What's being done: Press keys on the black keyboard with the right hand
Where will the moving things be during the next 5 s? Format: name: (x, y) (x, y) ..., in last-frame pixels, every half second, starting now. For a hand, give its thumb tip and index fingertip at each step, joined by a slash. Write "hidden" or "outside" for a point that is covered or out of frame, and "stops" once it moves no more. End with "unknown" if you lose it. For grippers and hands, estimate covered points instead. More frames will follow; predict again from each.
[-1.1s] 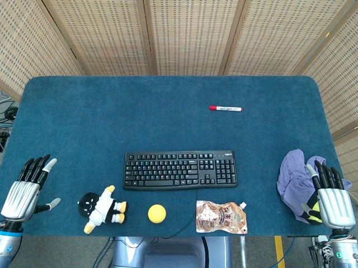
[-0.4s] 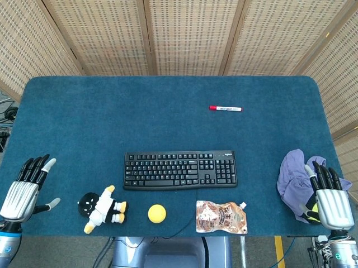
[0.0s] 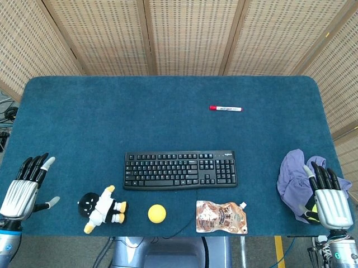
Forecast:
right robot hand: (299, 205)/(304, 166) (291, 199)/(293, 159) (269, 165)/(264, 133) (240, 161)/(229, 134) (221, 168)/(209, 145) (213, 172)/(200, 150) (211, 173)/(199, 152) (209, 173)/(197, 153) (206, 173)/(194, 154) (204, 174)/(191, 156) (202, 174)/(190, 156)

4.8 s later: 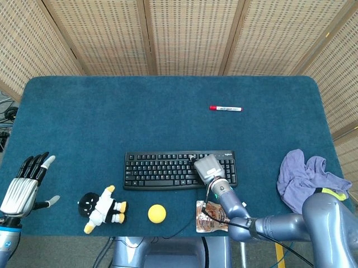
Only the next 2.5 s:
right robot hand: (203, 174)/(190, 156) (201, 174)/(189, 156) (202, 171)/(190, 154) (208, 165)/(195, 143) (241, 167)/(232, 133) (291, 190)/(293, 151)

